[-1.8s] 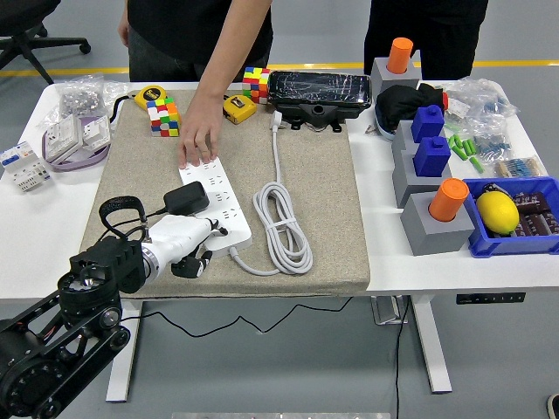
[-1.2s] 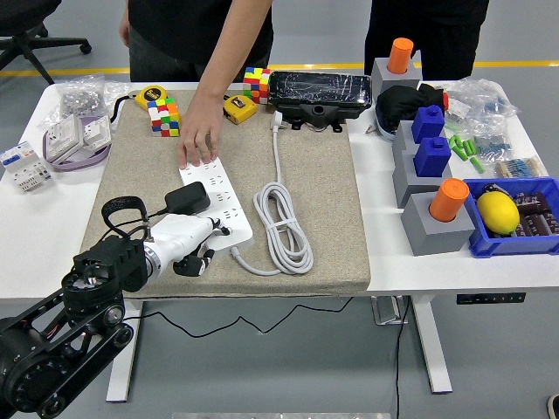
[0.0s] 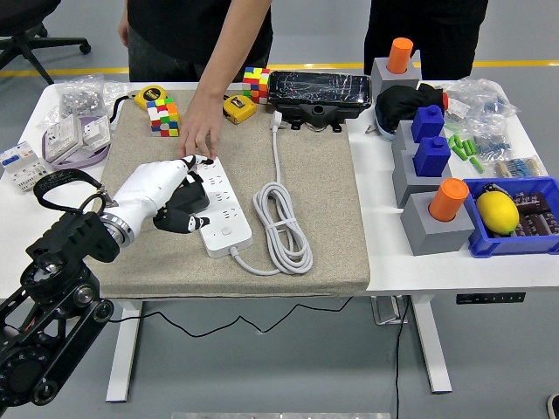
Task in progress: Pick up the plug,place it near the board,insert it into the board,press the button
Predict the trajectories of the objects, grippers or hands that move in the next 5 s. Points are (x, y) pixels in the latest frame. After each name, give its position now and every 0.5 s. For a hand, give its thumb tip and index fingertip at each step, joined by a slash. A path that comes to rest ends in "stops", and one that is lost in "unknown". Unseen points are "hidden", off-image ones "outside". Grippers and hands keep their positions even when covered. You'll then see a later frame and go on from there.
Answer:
white and black robot hand: (208, 221)/(212, 161) (205, 216)/(189, 147) (207, 221)/(193, 158) (206, 223)/(194, 168) (203, 223)/(195, 174) (199, 216)/(192, 184) (198, 213)/(193, 184) (198, 212)/(195, 183) (199, 212)/(195, 183) (201, 212)/(196, 183) (200, 205)/(195, 176)

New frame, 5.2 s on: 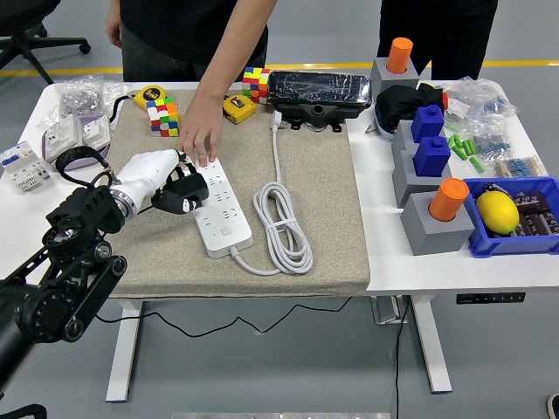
black power adapter plug: (186, 189) (175, 113) (160, 176) (161, 202) (151, 207) (152, 207) (151, 210) stops
white and black robot hand: (200, 203)/(195, 173) (192, 132)/(186, 94) (175, 189)/(168, 159) (176, 215)/(170, 185) (166, 219)/(160, 190) (166, 219)/(161, 192) (165, 218)/(162, 190) (169, 203)/(158, 166) (176, 149)/(140, 103) (66, 116)/(85, 103) (43, 114)/(76, 110)
human hand on the right: (178, 149)/(182, 168) (179, 148)/(182, 169) (184, 147)/(182, 168) (185, 146)/(182, 168) (183, 146)/(182, 168) (180, 133)/(185, 154) (132, 79)/(154, 93) (35, 48)/(49, 50) outside outside outside
human hand on the left: (120, 42)/(119, 47) (120, 42)/(119, 47) (120, 43)/(119, 48) (116, 41)/(116, 46) (104, 33)/(103, 38) outside outside outside outside outside outside

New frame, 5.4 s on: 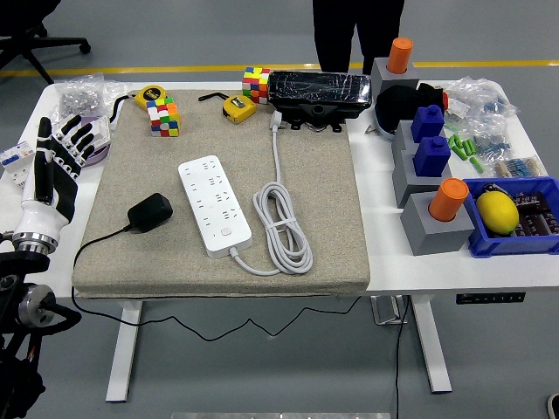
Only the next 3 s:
white and black robot hand: (45, 119)/(79, 117) (47, 120)/(81, 119) (52, 121)/(85, 120) (54, 121)/(87, 120) (61, 120)/(88, 119) (76, 126)/(91, 124) (93, 137)/(92, 132)

